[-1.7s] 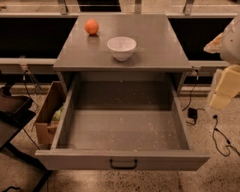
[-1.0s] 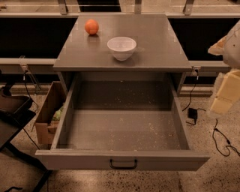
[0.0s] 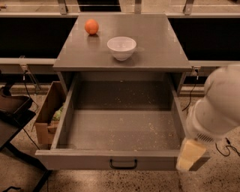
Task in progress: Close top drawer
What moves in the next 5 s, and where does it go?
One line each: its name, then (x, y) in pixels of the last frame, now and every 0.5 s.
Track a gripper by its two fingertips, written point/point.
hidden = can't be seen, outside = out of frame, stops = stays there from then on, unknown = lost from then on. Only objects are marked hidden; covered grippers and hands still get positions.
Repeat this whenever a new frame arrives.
grey top drawer with black handle: (123, 119) (123, 119) (123, 119) (123, 119) (123, 118) (123, 116) (123, 115) (123, 110) (123, 102) (123, 97) (123, 97)
robot gripper with yellow fingers: (181, 170)/(189, 111) (186, 186)/(189, 147) (183, 190)/(185, 169) (176, 190)/(180, 183) (169, 185)/(175, 179) (163, 175)/(170, 166) (159, 171)/(167, 161) (157, 167)/(165, 156) (156, 158)/(164, 147) (155, 150)/(163, 140) (153, 145)/(160, 135)

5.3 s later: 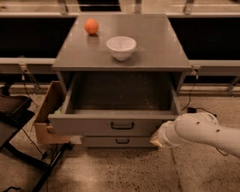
grey top drawer with black handle: (122, 95) (122, 93) (123, 90) (123, 88) (123, 85) (123, 82) (123, 78) (123, 75) stops
robot gripper with yellow fingers: (150, 141)/(158, 131) (150, 139)/(158, 129) (150, 139)/(158, 128) (149, 134)/(156, 123) (148, 130)/(155, 119) (147, 125)/(154, 114) (147, 122)/(154, 111) (146, 118)/(152, 107) (144, 113)/(150, 102) (144, 119)/(151, 108) (148, 136)/(154, 121)

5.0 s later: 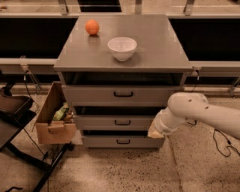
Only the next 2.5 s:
robot gripper with yellow fingers: (148, 136)/(154, 121) (168, 137)/(171, 121) (186, 124)/(189, 109) (195, 115)/(200, 99) stops

